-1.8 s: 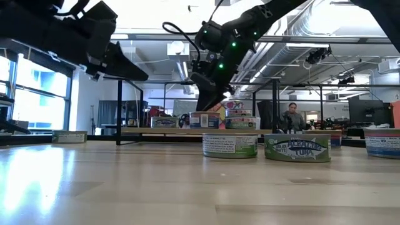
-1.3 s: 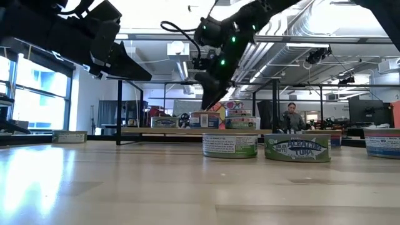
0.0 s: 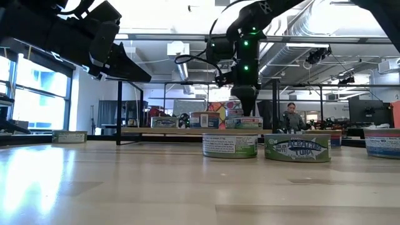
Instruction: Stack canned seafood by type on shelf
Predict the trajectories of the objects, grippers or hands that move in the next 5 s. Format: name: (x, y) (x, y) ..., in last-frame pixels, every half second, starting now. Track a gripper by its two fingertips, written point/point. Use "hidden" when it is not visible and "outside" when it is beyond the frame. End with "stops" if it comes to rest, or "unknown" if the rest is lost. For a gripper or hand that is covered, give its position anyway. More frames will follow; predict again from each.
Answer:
green tuna can with white nutrition label: (69, 137) (69, 137) (69, 137) (69, 137) (69, 137) (75, 137) (74, 138) (74, 140) (112, 144) (140, 145) (140, 145)
robot's left gripper: (150, 79)/(150, 79) (146, 81)/(146, 81) (114, 79)/(114, 79) (58, 123)/(58, 123) (68, 117)/(68, 117) (68, 130)/(68, 130) (67, 137)/(67, 137) (54, 138)/(54, 138) (104, 137)/(104, 137) (134, 109)/(134, 109) (110, 124)/(110, 124)
robot's right gripper: (247, 118)/(247, 118) (201, 94)/(201, 94) (182, 98)/(182, 98) (203, 83)/(203, 83) (205, 86)/(205, 86) (205, 86)/(205, 86) (204, 85)/(204, 85) (213, 76)/(213, 76) (218, 100)/(218, 100) (180, 103)/(181, 103) (165, 138)/(169, 134)

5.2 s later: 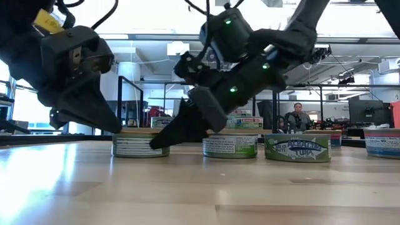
green tuna can with white nutrition label: (141, 145) (125, 144) (123, 138) (130, 122) (137, 105) (145, 98) (153, 105) (161, 111) (159, 103) (155, 96) (156, 108)
green tuna can with white nutrition label: (230, 146) (234, 146) (239, 146) stops
robot's left gripper: (121, 134)/(121, 134) (136, 119)/(136, 119) (75, 125)/(75, 125) (102, 149)/(102, 149) (89, 135)/(89, 135) (115, 84)/(115, 84) (154, 88)/(154, 88) (162, 107)/(162, 107) (157, 89)/(157, 89) (151, 54)/(151, 54) (138, 66)/(138, 66)
robot's right gripper: (151, 146)/(158, 141) (139, 151)/(146, 147) (143, 158)/(150, 152) (123, 155)/(131, 152) (122, 139)/(133, 140) (146, 102)/(161, 105) (154, 110)/(167, 111) (158, 115)/(170, 115) (157, 108)/(169, 109) (148, 102)/(161, 105) (151, 117)/(165, 118)

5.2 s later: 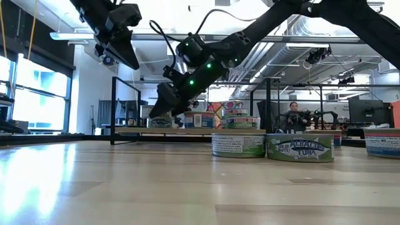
green tuna can with white nutrition label: (156, 112) (154, 115) (155, 116) (156, 116) (157, 117) (159, 119) (160, 120) (160, 121) (154, 116) (148, 111) (145, 111)
green albacore tuna can: (161, 122) (161, 122) (161, 122) (161, 122) (161, 122) hidden hidden hidden hidden hidden (158, 115)
robot's left gripper: (138, 69)/(138, 69) (141, 91)/(141, 91) (143, 101)/(143, 101) (143, 103)/(143, 103) (149, 108)/(149, 108) (153, 110)/(153, 110) (154, 120)/(154, 120) (149, 123)/(149, 123) (139, 117)/(139, 117) (140, 113)/(140, 113) (142, 92)/(142, 92)
robot's right gripper: (150, 116)/(165, 117) (151, 117)/(164, 118) (153, 119)/(166, 118) (158, 121)/(169, 119) (157, 120)/(168, 118) (158, 120)/(167, 118) (160, 122)/(170, 118) (164, 114)/(173, 111) (168, 98)/(176, 98) (194, 73)/(194, 75) (211, 92)/(215, 86)

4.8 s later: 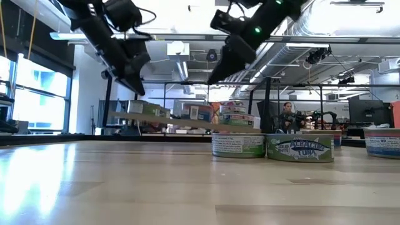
green tuna can with white nutrition label: (144, 108) (146, 118) (146, 120) stops
green albacore tuna can: (157, 112) (159, 119) (159, 121) (158, 122) (157, 122) (157, 122) (157, 122) (157, 122) (156, 122) (153, 122) (153, 122)
wooden shelf with black frame: (188, 111) (190, 116) (188, 118) stops
robot's left gripper: (144, 94)/(144, 94) (143, 105)/(143, 105) (142, 114)/(144, 114) (139, 112)/(146, 112) (145, 112)/(147, 112) (153, 109)/(153, 109) (171, 90)/(171, 90) (170, 91)/(170, 91) (163, 117)/(163, 117) (159, 118)/(159, 118) (163, 109)/(163, 109)
robot's right gripper: (209, 84)/(210, 80) (214, 100)/(219, 94) (212, 98)/(218, 93) (212, 98)/(218, 94) (212, 98)/(218, 94) (212, 98)/(218, 94) (211, 97)/(218, 93) (194, 78)/(203, 82) (203, 75)/(210, 76) stops

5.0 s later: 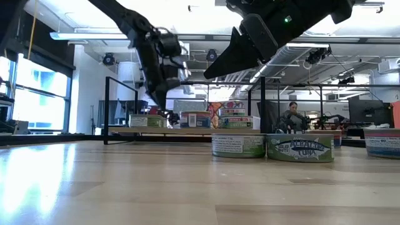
robot's left gripper: (163, 109)/(163, 109) (147, 112)/(147, 112) (149, 117)/(149, 117) (152, 108)/(152, 108) (156, 67)/(156, 67) (97, 101)/(97, 101) (76, 124)/(76, 124) (85, 131)/(85, 131) (93, 111)/(93, 111) (119, 104)/(119, 104) (130, 123)/(130, 123)
robot's right gripper: (206, 75)/(212, 75) (206, 74)/(212, 75) (206, 74)/(212, 75) (210, 68)/(221, 64) (262, 87)/(264, 85) (258, 111)/(258, 111) (260, 114)/(260, 114) (261, 114)/(261, 114) (263, 87)/(263, 87) (271, 85)/(270, 86) (248, 124)/(237, 120)

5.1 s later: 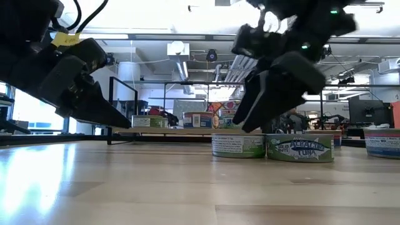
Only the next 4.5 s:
green tuna can with white nutrition label: (239, 146) (236, 145) (211, 145) (187, 145) (185, 145) (190, 142) (203, 124) (216, 107) (228, 103) (234, 106)
robot's left gripper: (130, 126)/(130, 126) (133, 122)/(133, 122) (143, 107)/(143, 107) (137, 136)/(137, 136) (159, 151)/(159, 151) (161, 149)/(161, 149) (144, 150)/(144, 150) (175, 118)/(175, 118) (180, 117)/(180, 117) (180, 117)/(180, 117)
robot's right gripper: (245, 130)/(236, 124) (242, 142)/(237, 139) (171, 111)/(179, 117) (228, 136)/(227, 136) (195, 155)/(195, 150) (194, 153)/(198, 149) (212, 133)/(217, 129) (216, 95)/(233, 100) (220, 106)/(241, 110) (225, 110)/(246, 113)

